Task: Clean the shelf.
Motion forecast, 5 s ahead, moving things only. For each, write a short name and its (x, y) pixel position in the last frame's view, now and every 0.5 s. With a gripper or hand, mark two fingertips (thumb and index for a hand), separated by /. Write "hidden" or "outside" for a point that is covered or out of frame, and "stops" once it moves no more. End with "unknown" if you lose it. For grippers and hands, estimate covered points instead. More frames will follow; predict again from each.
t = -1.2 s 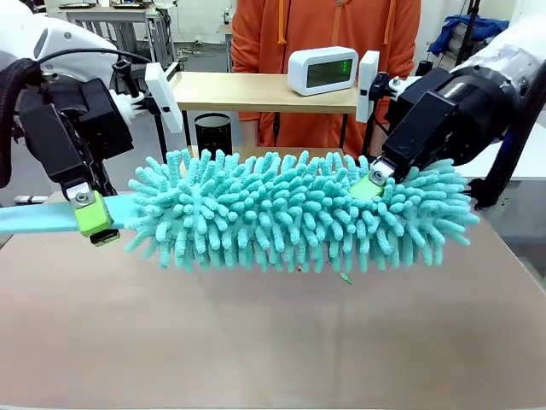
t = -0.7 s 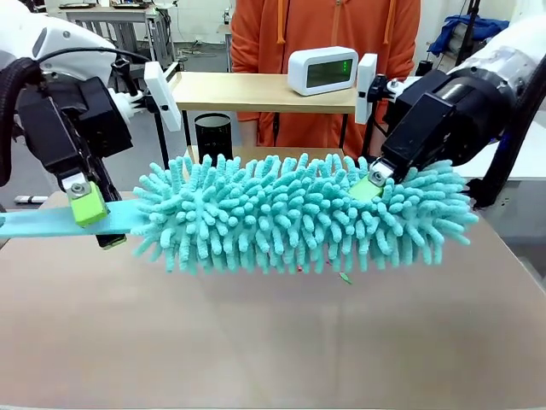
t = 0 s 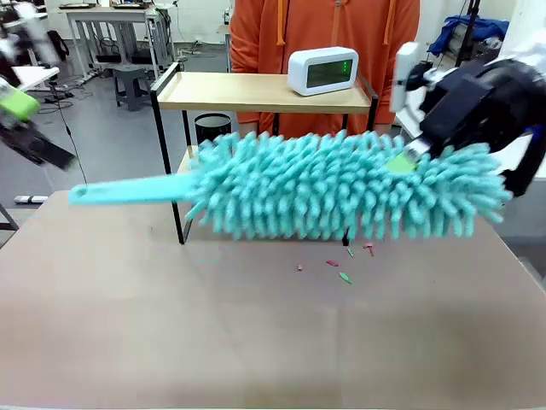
turquoise microfiber duster: (317, 186) (473, 57) (531, 32) (523, 77) (519, 102) (515, 99) (515, 98) (508, 105) (441, 54) (355, 41) (327, 41)
hand on the right: outside outside outside outside (494, 86)/(489, 117) (492, 83)/(474, 98) (492, 81)/(475, 97) (480, 85)/(463, 102) (409, 86)/(398, 96) outside outside
robot's left gripper: (38, 122)/(81, 170) outside/(10, 129) (8, 95)/(33, 143) (0, 91)/(26, 139) (0, 91)/(26, 139) (0, 91)/(26, 139) (0, 91)/(26, 139) (0, 91)/(26, 139) outside/(27, 141) (71, 125)/(91, 174) (84, 129)/(101, 177)
robot's right gripper: (380, 192)/(382, 181) (544, 56)/outside outside outside outside outside outside outside outside (460, 139)/(478, 65) (421, 156)/(430, 86)

